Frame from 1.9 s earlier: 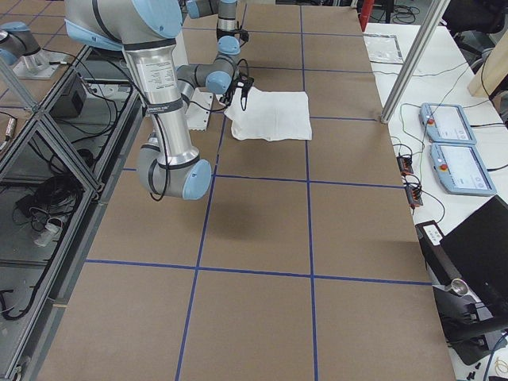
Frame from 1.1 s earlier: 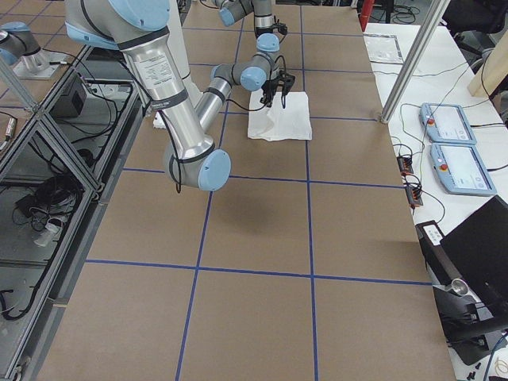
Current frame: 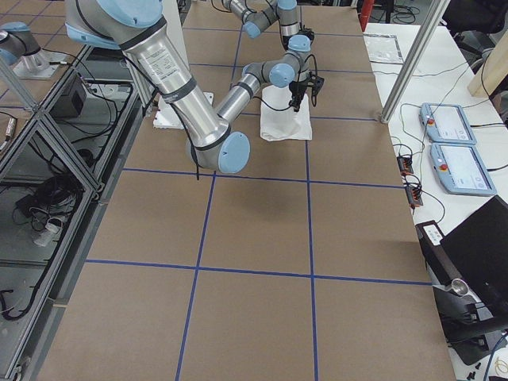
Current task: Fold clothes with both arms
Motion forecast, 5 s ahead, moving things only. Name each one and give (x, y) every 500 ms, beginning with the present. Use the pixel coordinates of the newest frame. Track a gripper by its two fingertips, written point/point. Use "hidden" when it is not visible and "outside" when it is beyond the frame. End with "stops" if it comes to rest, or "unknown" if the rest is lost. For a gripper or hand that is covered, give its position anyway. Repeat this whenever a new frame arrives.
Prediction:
robot's left gripper: (294, 75)/(294, 75) (297, 77)/(297, 77) (296, 75)/(299, 78) (297, 66)/(303, 72) (298, 52)/(302, 58) (300, 43)/(304, 49) (300, 41)/(304, 47) (299, 37)/(302, 44) (300, 34)/(304, 40) stops
robot's right gripper: (296, 111)/(296, 112) (299, 110)/(299, 111) (304, 108)/(299, 116) (302, 104)/(295, 117) (290, 107)/(284, 119) (294, 108)/(289, 118) (303, 112)/(299, 123) (319, 112)/(317, 124) (327, 109)/(326, 121) (314, 105)/(311, 116) (296, 107)/(294, 118)

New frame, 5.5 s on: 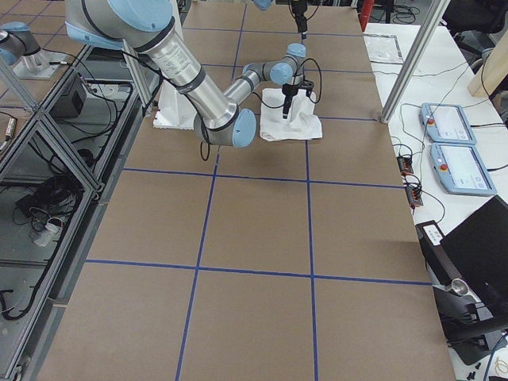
robot's left gripper: (300, 33)/(304, 40) (300, 33)/(303, 40) (300, 34)/(303, 40) (300, 34)/(304, 40) (301, 33)/(304, 39) (304, 23)/(306, 30) (307, 4)/(305, 12) outside outside outside outside
robot's right gripper: (287, 108)/(285, 118) (288, 113)/(286, 124) (298, 112)/(297, 123) (310, 112)/(311, 124) (320, 114)/(322, 125) (332, 116)/(335, 129) (339, 157)/(347, 174) (309, 198)/(319, 220) (289, 210)/(295, 235) (282, 220)/(282, 246) (280, 224)/(278, 249)

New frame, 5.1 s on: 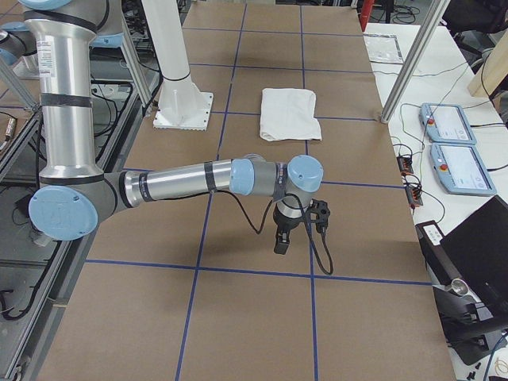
robot's right gripper: (279, 225)/(277, 250) (275, 235)/(274, 263) (277, 254)/(277, 283) (279, 257)/(279, 286) stops

